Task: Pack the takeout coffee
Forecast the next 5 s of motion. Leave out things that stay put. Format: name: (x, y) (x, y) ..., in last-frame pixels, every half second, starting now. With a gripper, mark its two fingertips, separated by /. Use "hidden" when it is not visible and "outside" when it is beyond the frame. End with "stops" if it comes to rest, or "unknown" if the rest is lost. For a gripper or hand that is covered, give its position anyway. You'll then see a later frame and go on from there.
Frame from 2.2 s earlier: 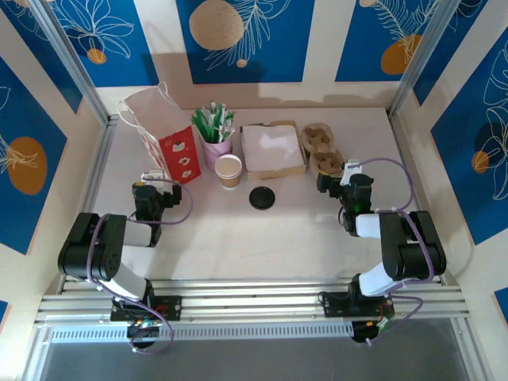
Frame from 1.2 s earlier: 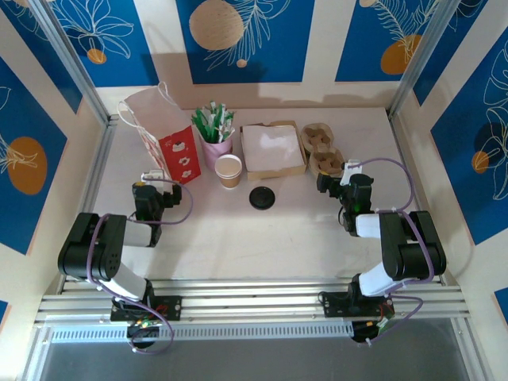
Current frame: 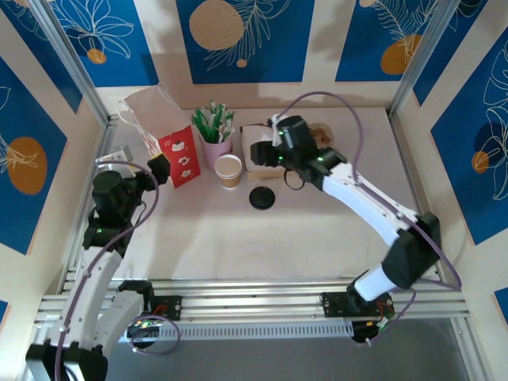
inner brown paper cup: (229, 170) (229, 170) (228, 170) (228, 170) (228, 171) (227, 171) (226, 170) (224, 169) (223, 173) (223, 175) (221, 179)
outer brown paper cup: (229, 174) (229, 174) (229, 174) (229, 174) (228, 175) (227, 175) (226, 174) (225, 173) (224, 177) (223, 179) (221, 183)
robot's left gripper: (133, 162)/(161, 154) (140, 179)/(169, 175) (143, 179)/(174, 178) (144, 180)/(175, 180) (145, 180)/(176, 180) (145, 180)/(176, 180) (146, 181)/(177, 181) (150, 181)/(179, 182) (176, 176)/(198, 173) (197, 181)/(212, 179) (204, 181)/(211, 180)
robot's right gripper: (256, 149)/(272, 147) (234, 163)/(246, 160) (237, 163)/(246, 161) (233, 162)/(241, 160) (234, 162)/(241, 161) (236, 163)/(238, 162) (237, 163)/(237, 163) (235, 155)/(235, 155) (235, 165)/(236, 164) (234, 165)/(234, 165) (231, 169)/(231, 169)

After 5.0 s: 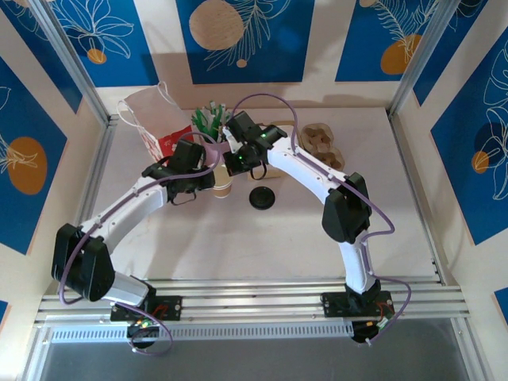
robot's left gripper: (204, 181)/(211, 180) (207, 180)/(210, 180) (207, 181)/(210, 181) (209, 181)/(209, 181) (210, 179)/(210, 179) (213, 174)/(213, 174) (212, 176)/(212, 176) (204, 184)/(204, 184) stops
robot's right gripper: (231, 169)/(231, 169) (232, 172)/(233, 172) (231, 174)/(231, 173) (232, 174)/(232, 174) (227, 170)/(239, 166) (237, 187)/(256, 175) (233, 188)/(248, 181) (237, 185)/(246, 190) (231, 184)/(238, 190) (230, 188)/(237, 194) (229, 192)/(240, 197)

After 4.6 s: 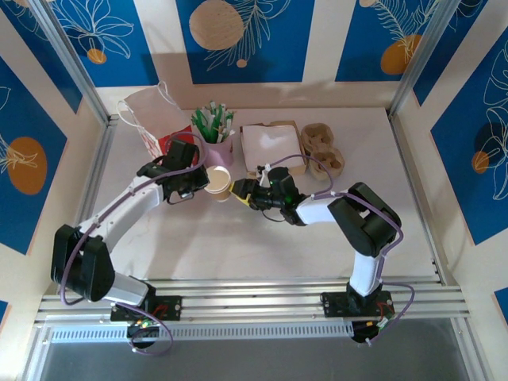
inner brown paper cup: (218, 182) (218, 183) (218, 183) (217, 184) (219, 185) (217, 186) (217, 185) (219, 181) (215, 146) (227, 207) (233, 224)
robot's left gripper: (203, 182)/(203, 182) (203, 182)/(203, 182) (203, 183)/(203, 183) (203, 184)/(203, 184) (204, 186)/(204, 186) (204, 187)/(204, 187) (204, 188)/(204, 188) (207, 183)/(207, 183) (201, 150)/(201, 150) (213, 206)/(213, 206) (220, 229)/(220, 229)
robot's right gripper: (230, 189)/(237, 195) (225, 195)/(238, 196) (223, 202)/(241, 195) (227, 192)/(239, 193) (227, 190)/(238, 192) (226, 191)/(237, 194) (227, 195)/(239, 198) (228, 192)/(241, 194) (237, 182)/(251, 182) (256, 188)/(278, 188) (250, 196)/(273, 191)

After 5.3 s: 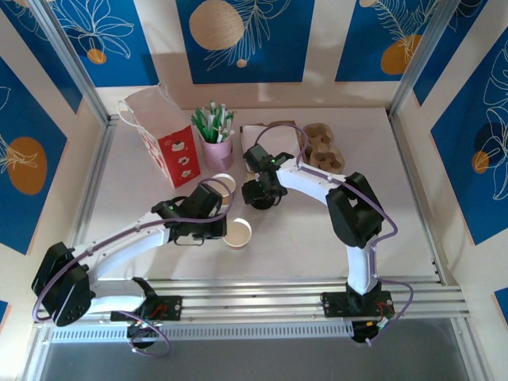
black plastic lid: (262, 198) (262, 198) (262, 198) (263, 198) (262, 198) (265, 199) (260, 209) (249, 224) (243, 232) stops
robot's left gripper: (224, 231)/(224, 231) (224, 229)/(231, 228) (207, 195)/(223, 196) (169, 197)/(190, 199) (153, 201)/(177, 204) (145, 201)/(169, 205) stops
robot's right gripper: (251, 199)/(273, 192) (253, 201)/(275, 195) (254, 203)/(273, 197) (255, 202)/(274, 195) (253, 200)/(271, 192) (256, 201)/(273, 194) (255, 198)/(273, 190) (239, 226)/(255, 213) (235, 236)/(250, 223) stops

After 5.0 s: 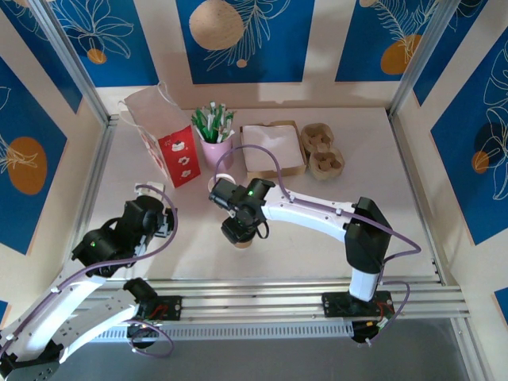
robot's left gripper: (144, 204)/(169, 208) (145, 204)/(170, 209) (147, 205)/(171, 210) (154, 207)/(178, 213) (158, 207)/(182, 213) (159, 207)/(183, 213) (160, 208)/(184, 214) (184, 209)/(206, 214) (204, 215)/(225, 216) (210, 213)/(231, 214) (213, 217)/(234, 217)
robot's right gripper: (235, 234)/(251, 220) (235, 233)/(251, 220) (234, 234)/(250, 222) (232, 232)/(248, 220) (231, 227)/(249, 215) (235, 229)/(253, 215) (234, 225)/(253, 211) (251, 213)/(268, 208) (261, 229)/(271, 232) (254, 224)/(262, 229) (252, 226)/(260, 231)

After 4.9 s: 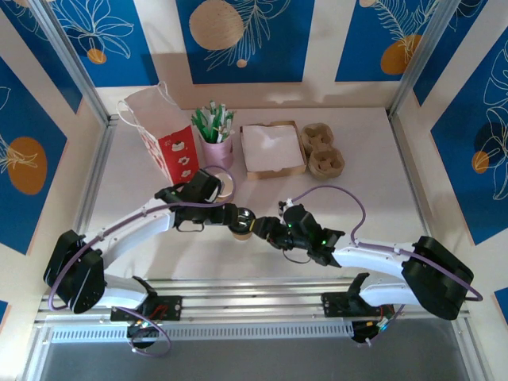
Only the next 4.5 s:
inner brown paper cup: (242, 224) (243, 222) (245, 221) (247, 221) (250, 220) (252, 220) (254, 218) (255, 216) (261, 215) (262, 215)
black plastic lid: (242, 221) (244, 218) (246, 218) (248, 217) (251, 217) (253, 217) (255, 214) (257, 212) (261, 211) (262, 211)
robot's left gripper: (212, 217)/(233, 217) (216, 216)/(236, 216) (220, 216)/(239, 215) (221, 217)/(240, 215) (224, 218)/(243, 216) (227, 218)/(245, 216) (230, 217)/(248, 215) (231, 215)/(249, 212) (236, 218)/(253, 215) (236, 218)/(253, 215)
robot's right gripper: (252, 227)/(260, 232) (250, 225)/(257, 230) (258, 223)/(265, 229) (256, 229)/(263, 234) (257, 227)/(263, 232) (259, 226)/(265, 232) (260, 225)/(266, 230) (260, 223)/(265, 229) (277, 215)/(283, 222) (283, 214)/(289, 221)

